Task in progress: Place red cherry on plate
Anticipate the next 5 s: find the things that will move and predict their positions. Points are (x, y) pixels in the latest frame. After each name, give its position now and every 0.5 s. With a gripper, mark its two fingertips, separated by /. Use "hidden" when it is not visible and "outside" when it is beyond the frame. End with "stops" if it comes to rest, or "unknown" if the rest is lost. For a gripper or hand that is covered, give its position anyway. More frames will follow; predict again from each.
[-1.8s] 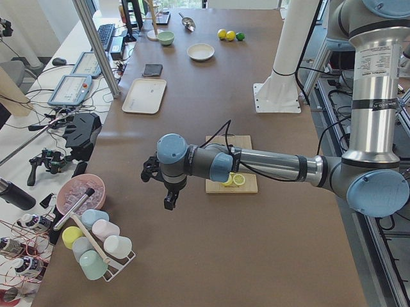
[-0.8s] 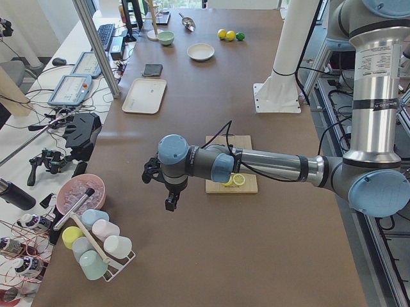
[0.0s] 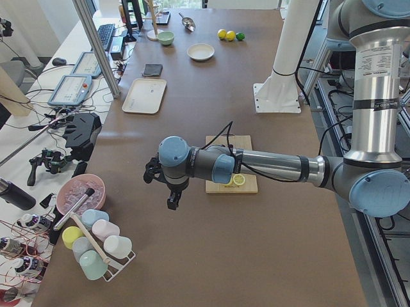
left gripper: (171, 209)/(175, 207) (173, 211)/(177, 209) (175, 213)/(179, 211) (176, 213)/(180, 211) (176, 211)/(180, 210) (177, 211)/(180, 209) (178, 212)/(181, 211) stops
right gripper: (203, 8)/(205, 8) (204, 8)/(206, 8) (205, 9)/(207, 9) (205, 11)/(207, 12) (204, 15)/(206, 16) (202, 20)/(205, 22) (199, 28)/(202, 31) (197, 34)/(200, 37) (196, 37)/(199, 40) (197, 41)/(200, 43) (198, 44)/(200, 45)

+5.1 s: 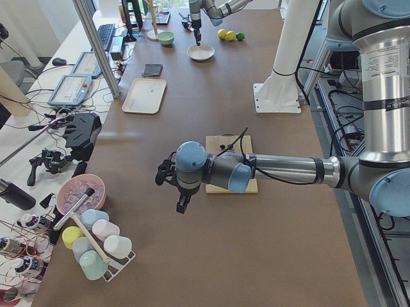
cream round plate: (201, 52) (201, 57) (201, 62) (204, 70) (211, 86) (212, 91) stops
dark red cherry: (222, 146) hidden hidden hidden (222, 146) (222, 146) (222, 146) hidden hidden hidden (219, 94)
dark red cherry: (231, 146) hidden hidden hidden (231, 146) (231, 146) (231, 146) (231, 146) (229, 130) (227, 111) (225, 95)
left gripper: (179, 213)/(182, 212) (183, 198)/(185, 197) (186, 183)/(189, 182) (193, 168)/(196, 166) (211, 153)/(212, 151) (218, 152)/(219, 149) (223, 153)/(224, 150) (222, 153)/(224, 151) (221, 135)/(223, 133) (220, 113)/(221, 111) (218, 96)/(220, 94)
right gripper: (198, 45)/(200, 46) (199, 49)/(201, 50) (200, 54)/(202, 54) (202, 61)/(204, 61) (210, 77)/(212, 77) (211, 78)/(212, 77) (210, 77)/(211, 75) (208, 74)/(210, 71) (207, 68)/(209, 66) (206, 63)/(208, 60) (206, 59)/(207, 56)

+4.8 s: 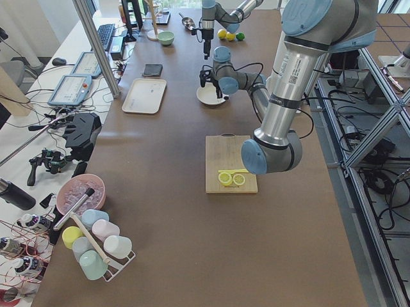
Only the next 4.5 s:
dark red cherry: (220, 97) (217, 89) (216, 91) hidden hidden hidden (216, 95) stops
dark red cherry: (226, 98) (223, 90) (215, 92) hidden hidden hidden (210, 95) stops
left gripper: (219, 98)/(220, 97) (217, 90)/(219, 89) (216, 92)/(217, 90) (207, 106)/(208, 103) (192, 124)/(191, 121) (176, 144)/(173, 140) (165, 182)/(161, 180) (162, 198)/(161, 197) (162, 202)/(165, 200) (164, 203)/(168, 201)
right gripper: (206, 59)/(208, 57) (206, 57)/(207, 55) (206, 56)/(207, 54) (206, 49)/(208, 47) (206, 37)/(208, 35) (206, 25)/(208, 24) (207, 20)/(209, 19) (205, 16)/(207, 15) (203, 14)/(204, 13) (202, 14)/(203, 13)

